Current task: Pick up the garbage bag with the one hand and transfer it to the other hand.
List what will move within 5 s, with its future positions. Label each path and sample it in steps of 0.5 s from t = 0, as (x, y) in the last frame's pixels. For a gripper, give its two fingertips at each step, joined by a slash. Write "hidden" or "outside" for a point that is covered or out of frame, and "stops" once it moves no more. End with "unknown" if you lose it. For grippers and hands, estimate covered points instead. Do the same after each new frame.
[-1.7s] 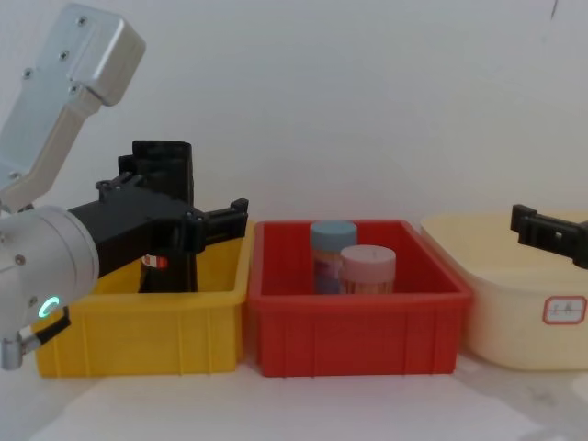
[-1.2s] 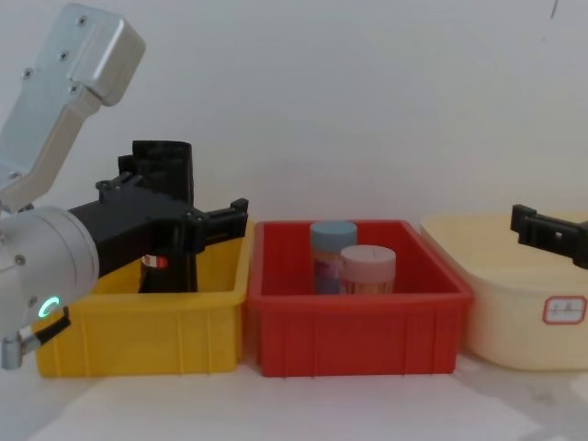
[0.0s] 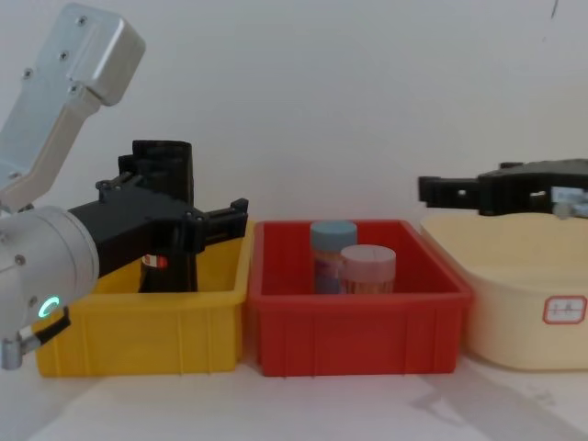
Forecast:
pink-lidded toothpick jar: (367, 293) (367, 293) (367, 293) (367, 293) (367, 293) (367, 293) (369, 292) (370, 291) (371, 257) (409, 169) (486, 118)
right gripper: (429, 195)/(422, 188) (393, 205)/(393, 200) (356, 216)/(364, 212) (331, 233)/(344, 228) (330, 255)/(343, 247) (335, 270)/(347, 261) (342, 275)/(350, 265) (345, 276)/(352, 266) (346, 239)/(353, 230) (386, 151)/(395, 146) (462, 102)/(470, 100)

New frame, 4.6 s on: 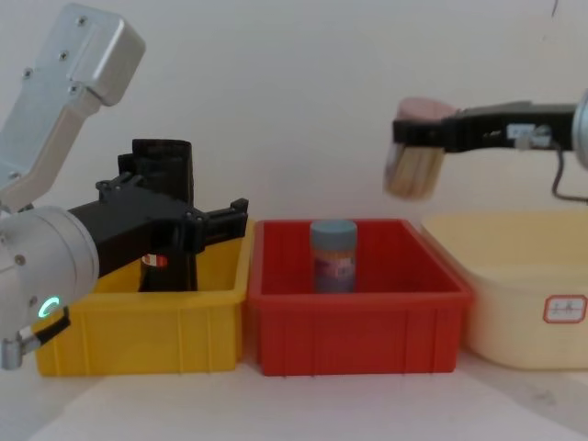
pink-lidded toothpick jar: (419, 149) (503, 110) (553, 188) (531, 229) (508, 269) stops
black garbage bag roll with red label: (164, 245) (164, 245) (164, 245) (164, 245) (164, 245) (164, 245) (172, 244) (212, 248) (200, 262) (188, 276) (178, 288)
plain black garbage bag roll: (168, 223) (168, 223) (168, 223) (168, 223) (168, 223) (168, 223) (168, 223) (168, 223) (153, 228) (137, 232) (125, 236)
left gripper: (242, 205)/(243, 225) (242, 205)/(243, 225) (242, 205)/(243, 225) (235, 205)/(237, 226) (229, 205)/(230, 226) (206, 216)/(207, 236) (224, 231)/(224, 248) (230, 229)/(233, 244) (233, 218)/(236, 233) (236, 206)/(239, 222) (233, 198)/(236, 213)
right gripper: (396, 131)/(405, 128) (479, 95)/(486, 93) (531, 155)/(528, 151) (542, 181)/(537, 177) (552, 208)/(545, 203) (555, 210)/(547, 206) stops

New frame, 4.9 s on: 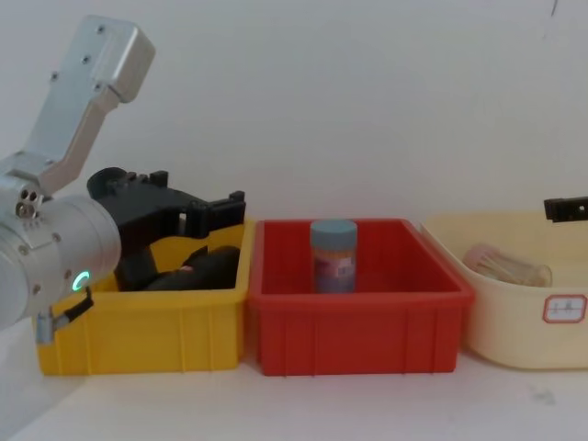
left gripper: (239, 198)/(242, 213) (208, 200)/(215, 213) (201, 206)/(211, 214) (220, 189)/(231, 193) (180, 183)/(232, 182) (153, 180)/(224, 177) (134, 181)/(211, 174) (116, 182)/(197, 172) (103, 184)/(188, 173) (84, 190)/(168, 178) (62, 188)/(144, 173)

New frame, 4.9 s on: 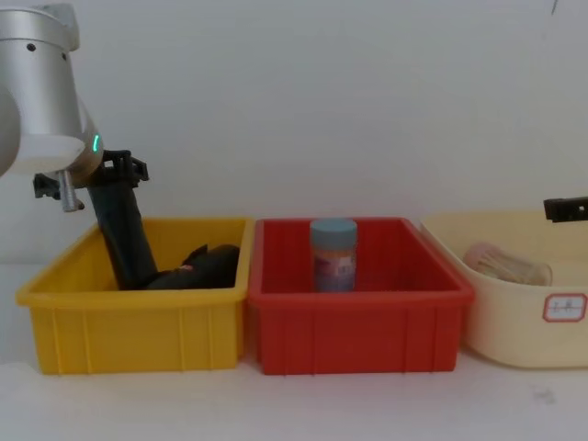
plain black garbage bag roll: (125, 236) (125, 236) (125, 236) (126, 236) (130, 234) (132, 233) (132, 233) (132, 233) (132, 233) (149, 206) (172, 161)
left gripper: (61, 186)/(143, 172) (68, 195)/(149, 177) (77, 202)/(155, 180) (89, 198)/(161, 177) (97, 193)/(150, 177) (100, 191)/(145, 177) (100, 191)/(145, 177) (100, 191)/(145, 177) (100, 191)/(145, 177) (116, 164)/(158, 148) (140, 116)/(180, 101)

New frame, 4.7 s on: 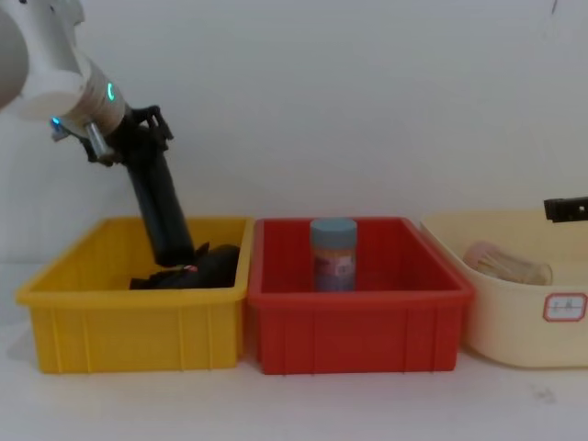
plain black garbage bag roll: (156, 196) (183, 138) (210, 80) (242, 52) (272, 54) (299, 62) (319, 62) (331, 62) (338, 66) (342, 70) (334, 71)
left gripper: (122, 152)/(164, 137) (152, 92)/(191, 78) (182, 31)/(219, 18) (223, 2)/(256, 0) (264, 1)/(289, 0) (300, 8)/(321, 0) (326, 8)/(345, 0) (341, 7)/(358, 0) (351, 10)/(367, 0) (358, 13)/(375, 3) (350, 14)/(367, 4)
right gripper: (555, 211)/(547, 208) (549, 201)/(540, 198) (544, 190)/(534, 187) (537, 125)/(522, 126) (532, 83)/(512, 87) (495, 84)/(475, 88) (464, 88)/(445, 91) (439, 92)/(420, 95) (413, 95)/(395, 97) (400, 97)/(382, 100) (391, 101)/(375, 105)

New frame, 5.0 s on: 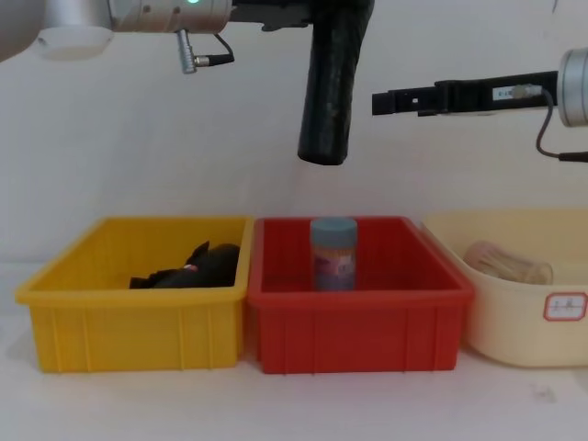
right gripper: (391, 101)/(375, 105) (373, 91)/(358, 95) (354, 80)/(341, 85) (335, 70)/(323, 74) (317, 83)/(308, 86) (300, 90)/(303, 93) (285, 89)/(290, 92) stops

